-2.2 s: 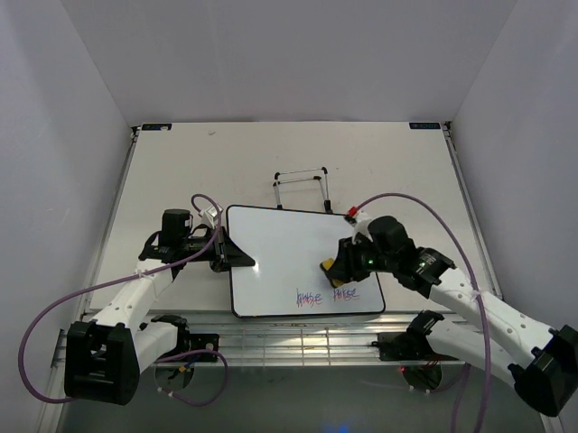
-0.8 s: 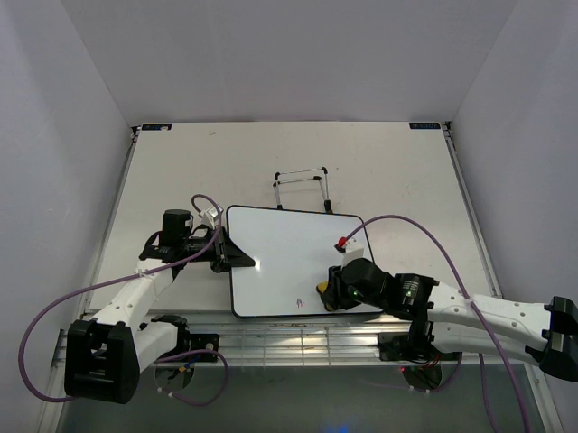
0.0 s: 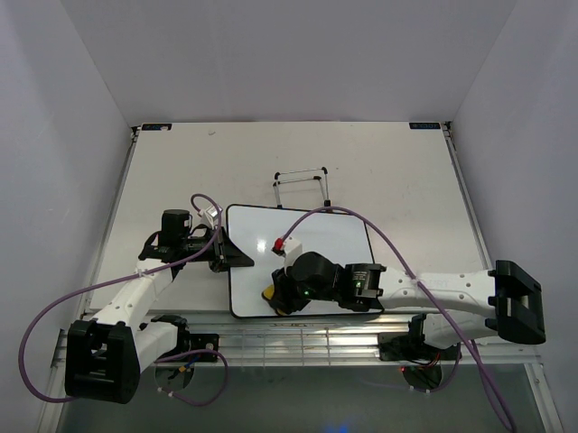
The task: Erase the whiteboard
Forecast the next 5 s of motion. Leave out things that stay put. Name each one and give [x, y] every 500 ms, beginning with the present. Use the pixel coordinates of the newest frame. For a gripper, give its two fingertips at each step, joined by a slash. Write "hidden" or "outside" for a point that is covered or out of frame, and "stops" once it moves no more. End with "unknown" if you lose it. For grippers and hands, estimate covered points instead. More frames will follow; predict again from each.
black-framed whiteboard: [302, 260] [301, 260] [300, 260] [298, 262] [295, 262] [293, 261] [286, 259] [279, 256] [277, 251] [281, 244] [284, 244]
yellow and black eraser: [275, 300] [270, 296] [265, 292] [274, 289] [322, 283] [335, 285] [335, 285] [338, 281] [333, 281] [312, 289] [333, 281]
robot's left gripper: [253, 263]/[253, 263] [253, 263]/[253, 262] [252, 262]/[252, 262] [251, 265]/[251, 264] [248, 264]/[249, 264] [247, 262]/[248, 262] [243, 258]/[243, 258] [237, 256]/[237, 256] [237, 255]/[238, 255] [240, 247]/[240, 247] [243, 246]/[243, 246]
robot's right gripper: [270, 302]/[278, 296] [311, 301]/[319, 298] [314, 292]/[324, 290] [267, 290]/[273, 285] [319, 284]/[327, 284] [331, 285]/[339, 286] [333, 287]/[342, 288] [327, 279]/[335, 280] [334, 280]/[342, 281] [305, 292]/[312, 289] [349, 280]/[358, 281]

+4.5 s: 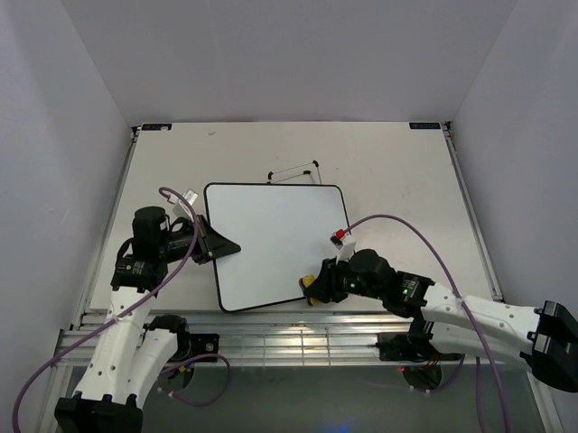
black-framed whiteboard: [282, 244] [284, 244] [289, 247] [283, 240] [280, 232] [285, 231] [286, 232] [285, 230] [289, 208] [294, 178] [294, 150]
yellow and black eraser: [310, 290] [335, 281] [302, 266] [325, 269] [352, 269] [350, 254] [343, 251] [376, 247] [391, 242] [399, 238] [399, 238]
robot's left gripper: [240, 247]/[240, 247] [243, 246]/[243, 246] [245, 249]/[245, 249] [243, 246]/[243, 245] [242, 235]/[242, 235] [244, 232]/[244, 232] [244, 234]/[244, 233] [243, 233]/[243, 232] [241, 220]/[241, 220] [252, 189]/[252, 189] [256, 161]/[257, 161]
robot's right gripper: [306, 290]/[312, 287] [350, 279]/[359, 281] [301, 266]/[308, 261] [315, 270]/[322, 267] [346, 267]/[352, 269] [362, 242]/[369, 244] [337, 250]/[344, 249] [371, 254]/[378, 257] [402, 217]/[411, 221] [396, 229]/[422, 239] [393, 218]/[419, 227]

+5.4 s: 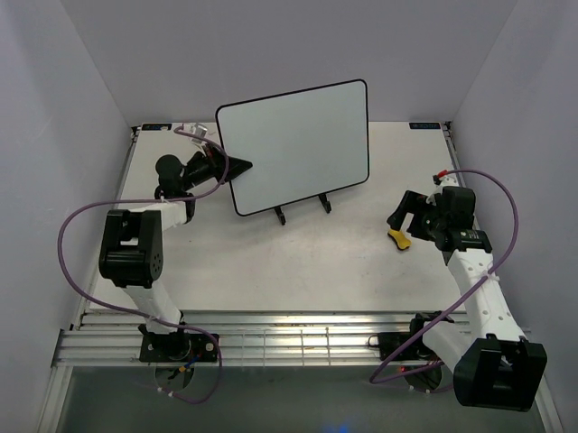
black-framed whiteboard: [294, 149] [293, 153] [290, 157] [287, 160] [284, 165] stops
robot's left gripper: [252, 162]/[252, 162] [251, 166]/[251, 166] [247, 165]/[247, 165] [243, 169]/[243, 169] [240, 180]/[240, 180] [235, 182]/[239, 184] [230, 174]/[241, 181] [190, 158]/[208, 158] [179, 163]/[206, 152] [149, 196]/[184, 190] [148, 213]/[183, 208]
robot's right gripper: [390, 219]/[416, 227] [387, 220]/[413, 226] [385, 220]/[411, 227] [383, 220]/[408, 226] [382, 221]/[406, 227] [382, 222]/[407, 227] [382, 222]/[407, 227] [383, 221]/[408, 226] [395, 200]/[425, 204] [403, 208]/[436, 208] [402, 224]/[435, 224]

